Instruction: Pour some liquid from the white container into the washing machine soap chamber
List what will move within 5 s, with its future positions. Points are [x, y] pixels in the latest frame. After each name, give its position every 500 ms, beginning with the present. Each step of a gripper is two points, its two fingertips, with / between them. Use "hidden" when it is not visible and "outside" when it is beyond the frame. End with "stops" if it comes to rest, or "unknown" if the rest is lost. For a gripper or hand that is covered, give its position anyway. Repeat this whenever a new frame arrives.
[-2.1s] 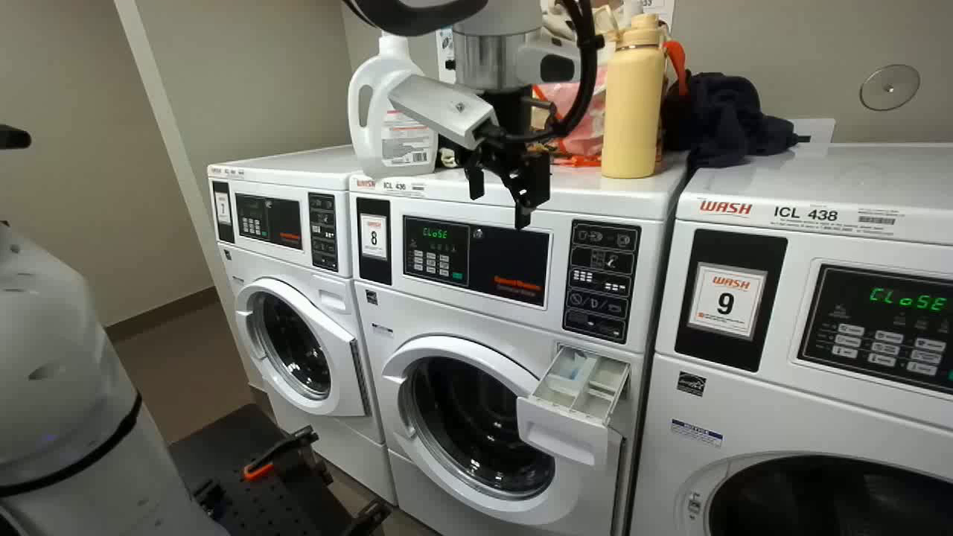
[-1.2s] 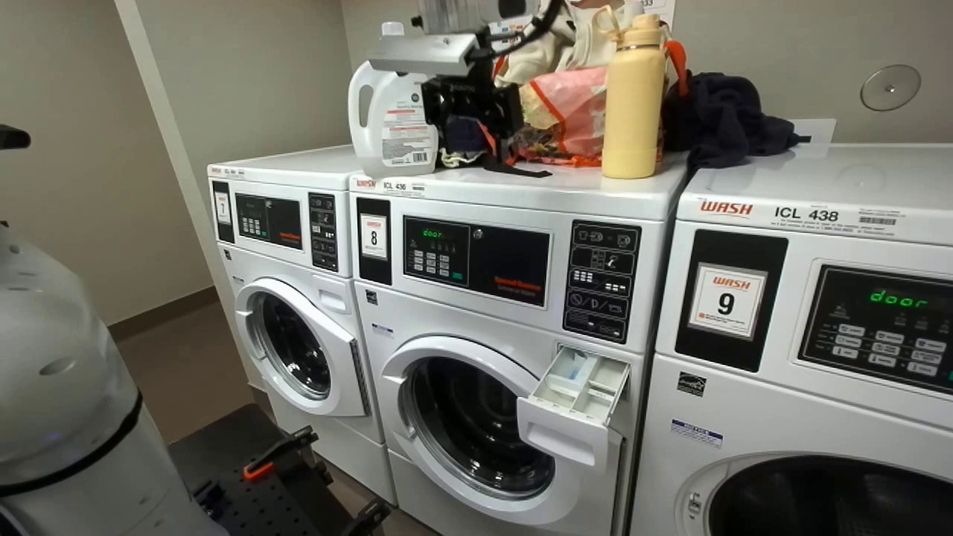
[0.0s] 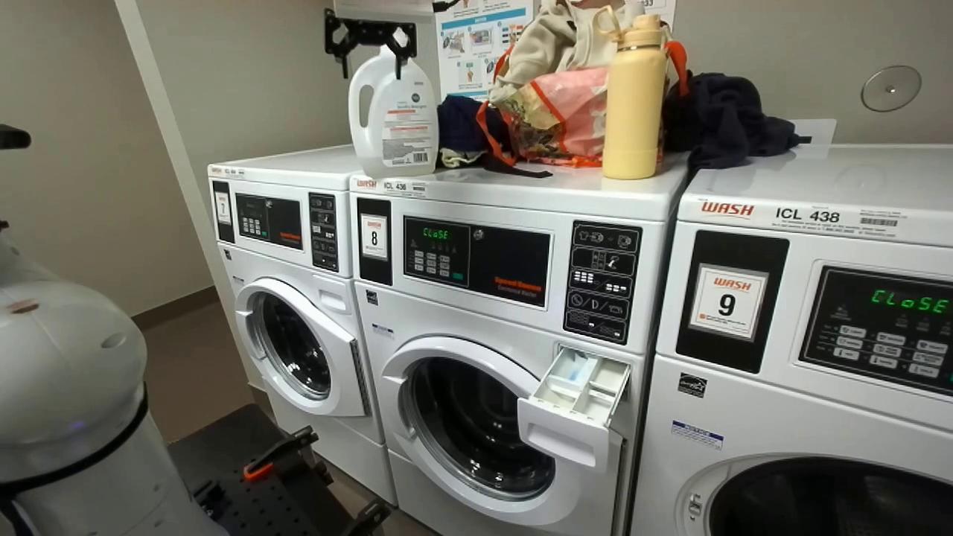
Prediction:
white detergent bottle: [393, 107] [393, 107] [393, 107] [393, 107] [394, 107] [400, 107] [409, 105] [417, 104] [423, 104] [429, 104] [445, 99]
gripper: [397, 76]/[349, 76] [357, 81]/[309, 75] [348, 95]/[302, 87] [356, 103]/[312, 97] [360, 107]/[317, 102] [366, 107]/[323, 100] [376, 109]/[335, 102] [388, 112]/[353, 105] [386, 113]/[374, 111] [387, 111]/[376, 110] [414, 98]/[402, 98]

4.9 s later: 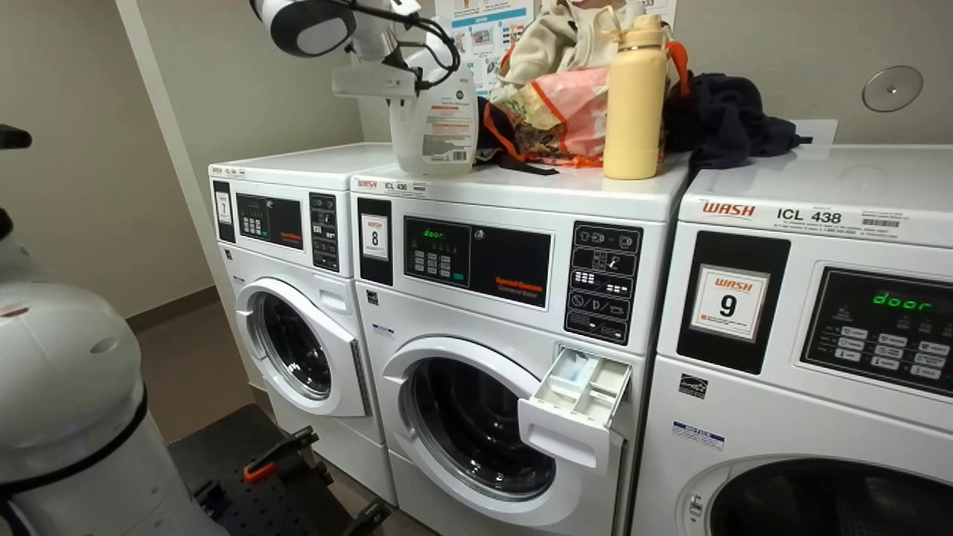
white detergent bottle: [433, 104] [476, 88] [500, 102] [492, 172] [479, 222] [466, 258] [459, 281] [471, 301] [479, 285] [467, 283] [465, 291]
gripper: [404, 103]/[393, 102] [444, 80]/[432, 81] [469, 90]/[455, 91] [461, 149]/[447, 145] [455, 186]/[442, 179] [448, 213]/[437, 203] [445, 240]/[437, 227] [457, 271]/[452, 256] [475, 255]/[472, 241] [470, 251]/[467, 237] [469, 259]/[467, 245]

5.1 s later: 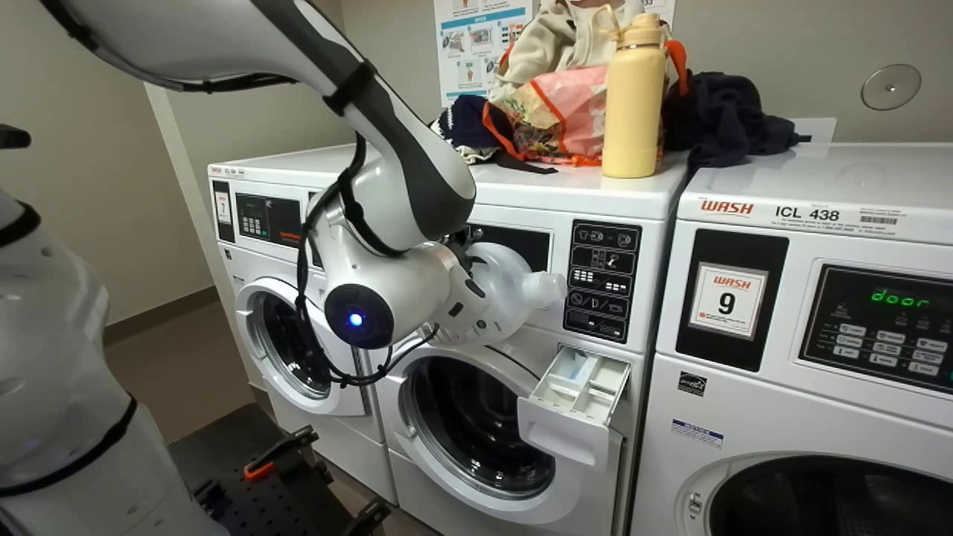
white detergent bottle: [465, 292] [468, 296] [472, 295] [469, 293] [468, 298] [470, 302] [475, 309] [478, 319] [480, 315] [481, 308] [487, 299]
gripper: [470, 259]/[468, 246] [473, 264]/[471, 250] [478, 260]/[476, 247] [476, 260]/[473, 247] [471, 262]/[467, 249] [472, 263]/[468, 250] [481, 272]/[479, 258] [492, 288]/[494, 273] [493, 266]/[498, 252] [497, 251]/[504, 238] [526, 265]/[537, 255]

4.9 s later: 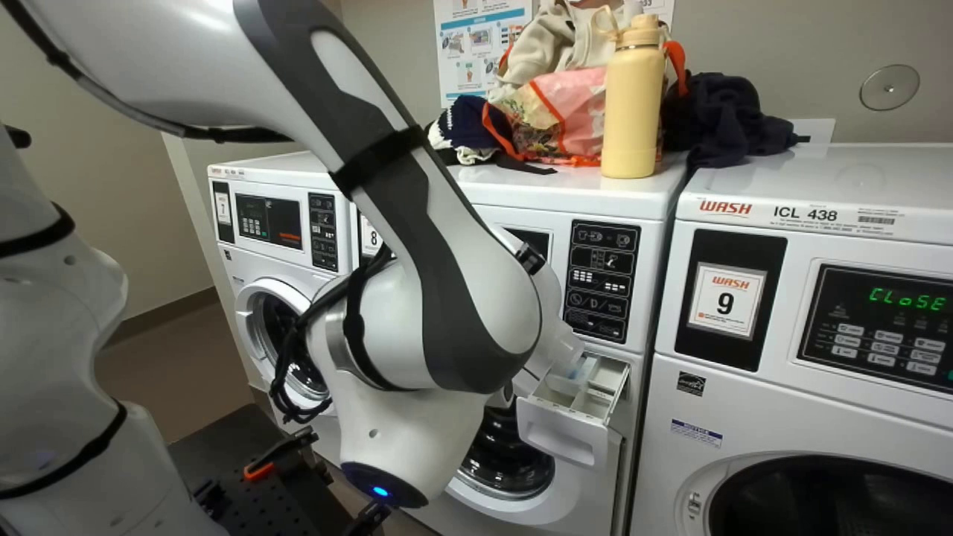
white detergent bottle: [484, 302] [494, 290] [488, 286] [484, 289] [481, 289] [470, 292] [464, 294] [482, 302] [495, 287] [507, 260] [511, 223]
gripper: [519, 261]/[529, 250] [534, 266]/[545, 257] [527, 261]/[538, 253] [523, 263]/[534, 256] [522, 265]/[533, 258] [506, 265]/[516, 256] [493, 269]/[500, 257] [496, 277]/[499, 263] [501, 248]/[502, 233] [496, 217]/[494, 201] [495, 179]/[490, 163]

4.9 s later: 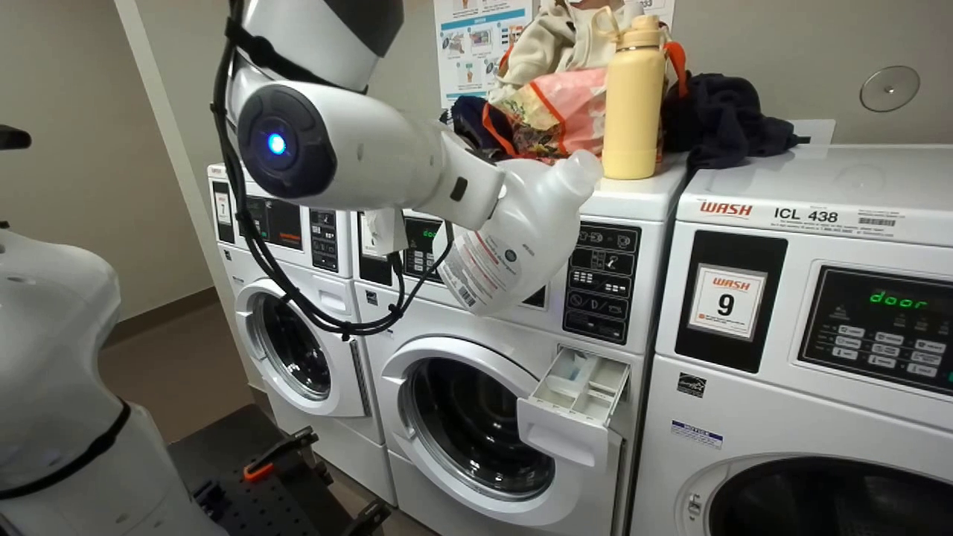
white detergent bottle: [512, 231] [504, 171] [493, 109] [480, 72] [475, 74] [466, 90] [466, 95] [481, 95] [491, 96] [500, 96] [508, 97]
gripper: [496, 186]/[491, 170] [483, 127]/[474, 112] [464, 69]/[451, 57] [443, 34]/[428, 26] [434, 55]/[419, 51] [427, 78]/[413, 76] [430, 81]/[416, 79] [446, 78]/[433, 75] [460, 86]/[448, 83] [473, 80]/[450, 74] [482, 76]/[440, 65]

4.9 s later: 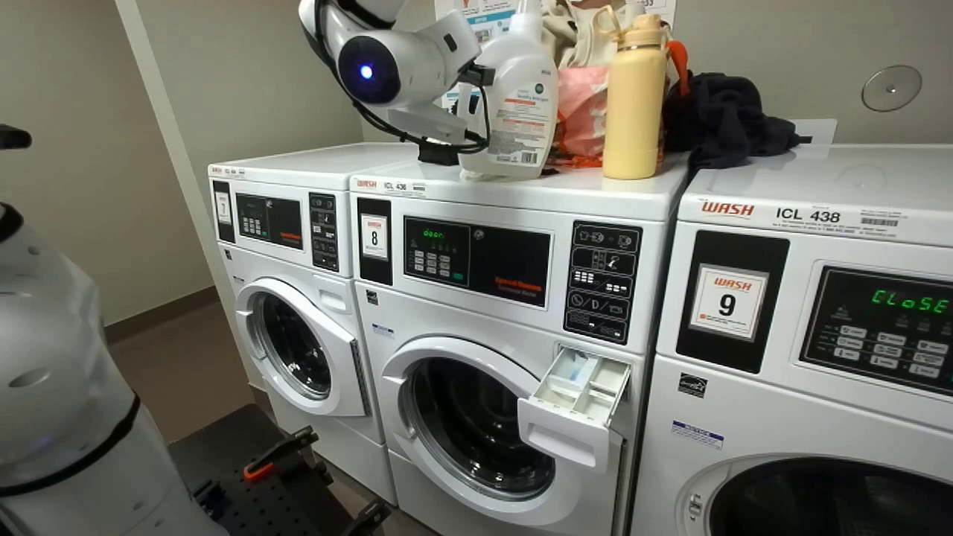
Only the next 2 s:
gripper: [482, 75]/[440, 65] [486, 84]/[444, 72] [492, 85]/[451, 75] [492, 82]/[450, 72] [504, 80]/[459, 66]

